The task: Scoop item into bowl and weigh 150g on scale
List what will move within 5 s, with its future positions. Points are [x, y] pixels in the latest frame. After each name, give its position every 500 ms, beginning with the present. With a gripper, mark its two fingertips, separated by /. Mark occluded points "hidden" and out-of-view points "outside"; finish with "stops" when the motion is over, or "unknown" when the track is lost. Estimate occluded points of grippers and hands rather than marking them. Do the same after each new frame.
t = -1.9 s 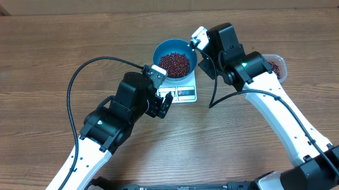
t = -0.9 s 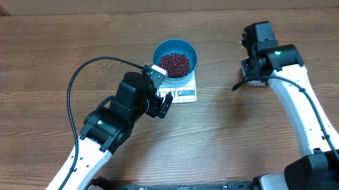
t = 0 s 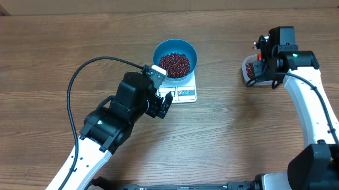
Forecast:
red scoop with blue handle: [262, 61] [256, 67] [253, 68] [263, 71] [266, 62] [263, 53] [233, 46] [213, 47] [194, 47] stops
robot's right gripper: [263, 71]/[263, 71] [258, 79]/[258, 79] [250, 79]/[250, 79] [264, 78]/[264, 78] [270, 76]/[270, 76] [271, 62]/[271, 62] [238, 55]/[238, 55] [210, 57]/[210, 57] [203, 55]/[203, 55] stops

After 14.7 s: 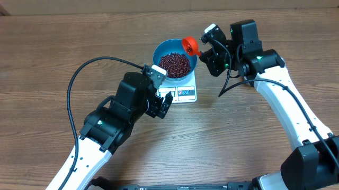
red scoop with blue handle: [195, 50] [193, 50] [193, 50] [193, 50] [193, 50] [193, 55] stops

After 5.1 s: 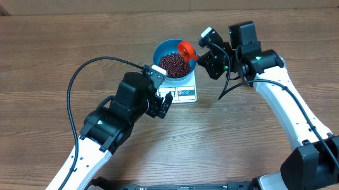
red scoop with blue handle: [192, 54] [192, 55] [192, 54] [191, 55] [189, 56] [192, 47] [240, 50] [281, 52] [292, 50] [295, 50] [276, 63]
robot's right gripper: [200, 61]/[200, 61] [200, 62]/[200, 62] [200, 61]/[200, 61] [199, 62]/[199, 62] [197, 62]/[197, 62] [202, 55]/[202, 55] [251, 51]/[251, 51] [285, 60]/[285, 60] [293, 57]/[294, 57] [294, 60]/[294, 60] [272, 67]/[272, 67]

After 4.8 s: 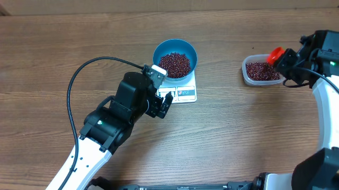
red scoop with blue handle: [279, 59] [271, 71] [266, 72] [264, 75] [263, 78] stops
robot's right gripper: [275, 65]/[275, 65] [268, 75]/[268, 75] [261, 74]/[272, 85] [262, 81]/[279, 96] [262, 82]/[282, 98] [267, 62]/[294, 67] [266, 62]/[295, 63] stops

